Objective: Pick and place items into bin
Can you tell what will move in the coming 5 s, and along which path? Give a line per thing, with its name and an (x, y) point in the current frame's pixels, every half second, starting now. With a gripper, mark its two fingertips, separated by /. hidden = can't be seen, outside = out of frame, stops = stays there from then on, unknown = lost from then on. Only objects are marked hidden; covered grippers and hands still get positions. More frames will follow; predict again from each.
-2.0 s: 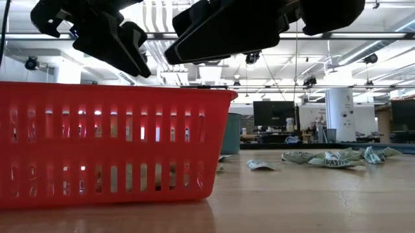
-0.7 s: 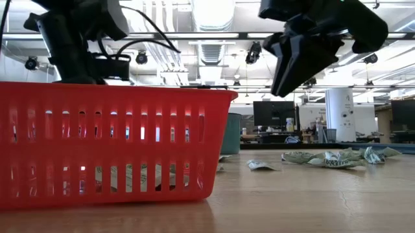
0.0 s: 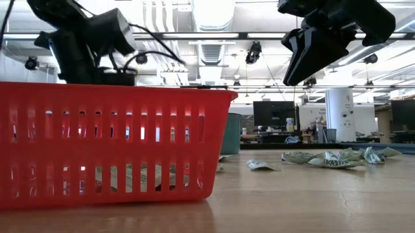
crumpled printed paper scrap: hidden hidden hidden hidden hidden (103, 53) (77, 47) (79, 93) (75, 180) stops
robot's left gripper: (113, 144)/(110, 147) (112, 151)/(108, 155) (111, 152)/(110, 152) (119, 143)/(118, 143) (132, 106)/(132, 106) (110, 27)/(108, 27) (86, 61)/(85, 61) (99, 59)/(82, 55) (116, 57)/(79, 48) (127, 64)/(105, 57) (128, 71)/(109, 67)
robot's right gripper: (290, 85)/(287, 84) (291, 85)/(287, 85) (291, 85)/(288, 85) (291, 85)/(288, 85) (291, 87)/(289, 86) (292, 87)/(289, 87) (292, 87)/(289, 87) (294, 90)/(291, 90) (311, 119)/(307, 118) (307, 124)/(297, 124) (292, 146)/(284, 144)

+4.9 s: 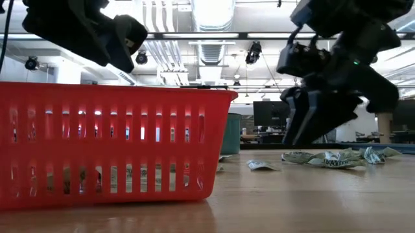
crumpled printed paper scrap: (298, 157) (298, 157) (286, 136) (274, 115) (253, 99) (218, 89) (183, 79) (156, 93) (135, 123) (118, 146) (118, 146)
robot's left gripper: (129, 70)/(110, 65) (127, 73)/(108, 69) (126, 74)/(107, 69) (126, 74)/(107, 69) (124, 87)/(107, 86) (126, 85)/(116, 87) (126, 85)/(115, 86) (123, 88)/(112, 90) (102, 111)/(91, 113) (91, 125)/(85, 130) (90, 131)/(87, 133)
robot's right gripper: (294, 148)/(285, 145) (295, 161)/(288, 157) (289, 157)/(286, 156) (273, 136)/(273, 136) (235, 58)/(235, 58) (216, 6)/(216, 6) (156, 54)/(156, 54) (165, 71)/(162, 72) (198, 43)/(182, 51) (244, 44)/(222, 53) (250, 52)/(228, 60)

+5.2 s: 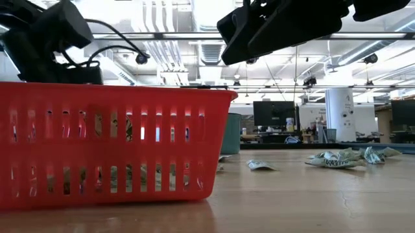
folded pale paper scrap: hidden hidden hidden hidden hidden hidden (62, 33) (75, 106) (83, 158) (83, 176) (83, 176)
robot's left gripper: (90, 137)/(88, 139) (94, 150)/(91, 153) (93, 154)/(90, 156) (97, 149)/(97, 149) (110, 134)/(110, 134) (119, 92)/(119, 92) (79, 35)/(79, 35) (108, 61)/(97, 58) (131, 70)/(92, 62) (121, 78)/(83, 69) (121, 75)/(82, 66)
robot's right gripper: (251, 53)/(229, 61) (253, 54)/(230, 62) (256, 59)/(232, 67) (259, 64)/(235, 72) (269, 92)/(247, 96) (278, 126)/(261, 124) (278, 127)/(261, 125) (285, 132)/(267, 129) (298, 146)/(283, 141) (317, 162)/(304, 157) (318, 165)/(311, 162)

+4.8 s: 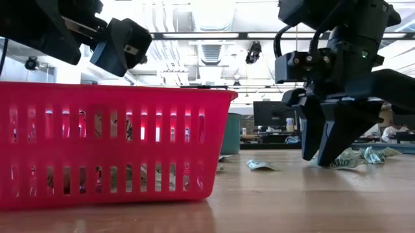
crumpled printed paper scrap: (118, 146) (118, 146) (118, 146) (118, 146) (118, 146) (118, 146) (118, 146) (118, 146) (108, 144) stops
paper scrap with bold lettering: (335, 163) (333, 161) (313, 144) (274, 109) (230, 69) (205, 64) (185, 68) (185, 111) (169, 165) (166, 176) (166, 176)
robot's left gripper: (121, 74)/(83, 65) (120, 75)/(82, 66) (124, 78)/(92, 73) (116, 91)/(94, 89) (104, 107)/(86, 108) (103, 109)/(87, 111) (99, 118)/(83, 121) (100, 116)/(84, 120) (87, 125)/(74, 129) (69, 136)/(51, 138) (61, 142)/(37, 144)
robot's right gripper: (320, 165)/(307, 160) (316, 164)/(316, 163) (300, 151)/(300, 151) (254, 114)/(254, 114) (205, 52)/(204, 52) (175, 62)/(175, 62) (155, 62)/(155, 62) (157, 73)/(155, 73) (188, 63)/(178, 66) (248, 59)/(232, 62) (279, 74)/(263, 78)

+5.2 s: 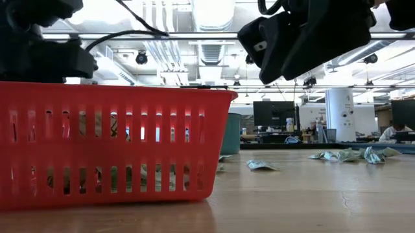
crumpled printed paper scrap: hidden hidden hidden hidden hidden (101, 50) (66, 107) (40, 175) stops
robot's left gripper: (58, 151)/(33, 154) (50, 163)/(27, 168) (41, 163)/(39, 164) (64, 140)/(64, 140) (120, 65)/(120, 64) (116, 33)/(115, 33) (74, 60)/(74, 60) (85, 65)/(33, 51) (95, 61)/(53, 48) (91, 66)/(49, 55) (90, 67)/(49, 56)
robot's right gripper: (284, 78)/(267, 81) (286, 79)/(269, 82) (285, 79)/(269, 82) (285, 82)/(272, 85) (303, 115)/(294, 115) (308, 124)/(299, 124) (306, 124)/(299, 124) (294, 119)/(286, 119) (264, 138)/(255, 136) (263, 147)/(251, 143) (263, 167)/(251, 162)

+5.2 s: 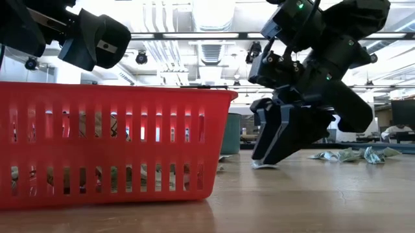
small curled paper scrap: (265, 165) (273, 164) (274, 154) (257, 107) (227, 55) (192, 33) (187, 70) (190, 112) (192, 137) stops
robot's left gripper: (90, 67)/(49, 56) (90, 67)/(49, 56) (90, 67)/(49, 56) (87, 71)/(45, 61) (86, 56)/(55, 45) (69, 104)/(48, 99) (69, 104)/(48, 98) (68, 105)/(47, 101) (61, 131)/(50, 134) (59, 143)/(48, 149) (60, 149)/(48, 156)
robot's right gripper: (267, 170)/(257, 165) (274, 164)/(267, 162) (271, 162)/(269, 161) (258, 136)/(257, 136) (227, 37)/(225, 37) (189, 48)/(187, 48) (189, 47)/(186, 49) (195, 46)/(183, 50) (247, 77)/(234, 78) (254, 77)/(241, 78) (254, 77)/(242, 78)

